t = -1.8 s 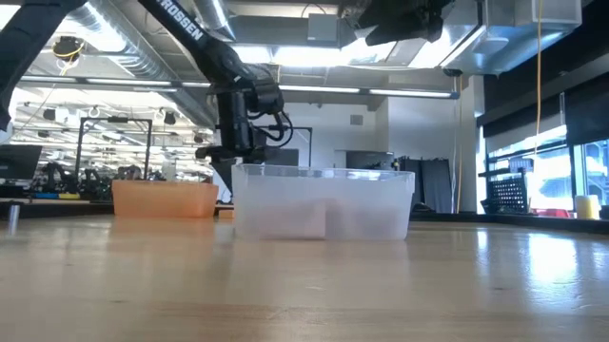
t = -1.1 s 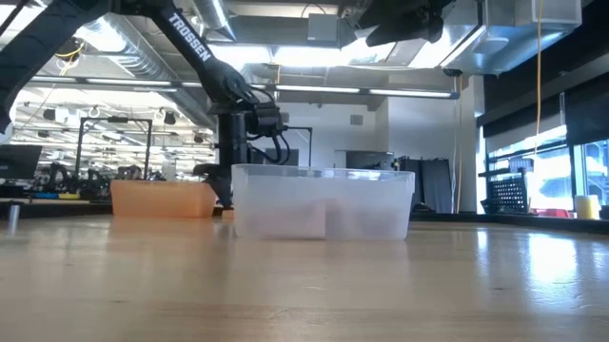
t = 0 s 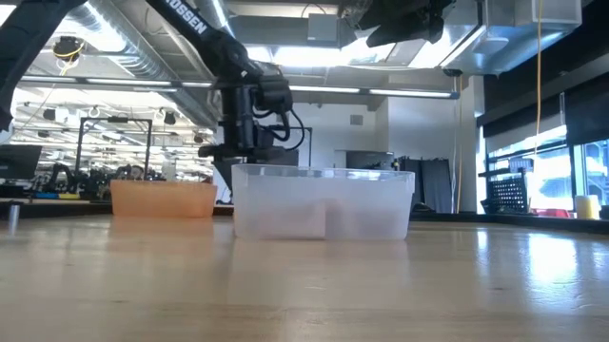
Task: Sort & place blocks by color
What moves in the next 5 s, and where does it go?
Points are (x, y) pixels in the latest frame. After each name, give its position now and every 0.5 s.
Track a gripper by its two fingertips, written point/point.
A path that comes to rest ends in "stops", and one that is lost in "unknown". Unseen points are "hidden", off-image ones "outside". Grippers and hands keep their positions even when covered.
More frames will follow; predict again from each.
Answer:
orange block: hidden hidden hidden (239, 219) (238, 218) (232, 212) (210, 191) (188, 171) (176, 174) (170, 195) (169, 199)
robot's left gripper: (236, 194)/(249, 196) (240, 203)/(254, 204) (240, 207)/(254, 209) (238, 216)/(251, 218) (236, 219)/(248, 221) (232, 210)/(240, 212) (213, 155)/(221, 156) (186, 154)/(194, 157) (174, 173)/(186, 177) (178, 165)/(187, 169) (205, 113)/(205, 113)
robot's right gripper: (359, 29)/(366, 45) (359, 29)/(366, 45) (359, 29)/(366, 45) (359, 29)/(366, 45) (360, 29)/(366, 45) (359, 29)/(366, 45) (360, 34)/(368, 47) (364, 42)/(373, 53) (364, 42)/(373, 53) (365, 43)/(373, 52) (374, 19)/(374, 20)

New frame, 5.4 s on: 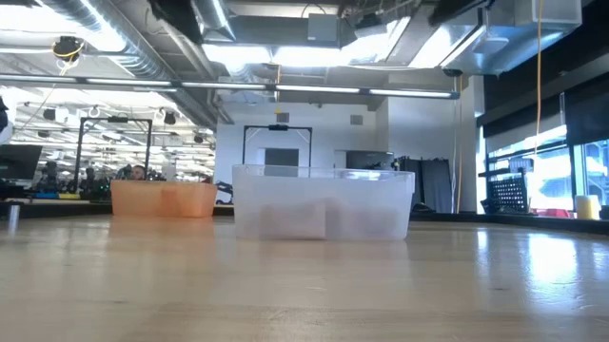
robot's left gripper: (204, 49)/(204, 49) (170, 50)/(170, 50) (145, 41)/(145, 41) (125, 43)/(125, 43) (132, 44)/(132, 44) (138, 76)/(138, 76) (142, 81)/(142, 81) stops
robot's right gripper: (426, 25)/(426, 25) (462, 24)/(462, 24) (497, 10)/(497, 10) (521, 9)/(521, 9) (518, 6)/(518, 6) (516, 46)/(516, 46) (505, 63)/(505, 63) (499, 67)/(499, 67) (508, 66)/(508, 66) (535, 68)/(535, 68) (535, 68)/(535, 68)

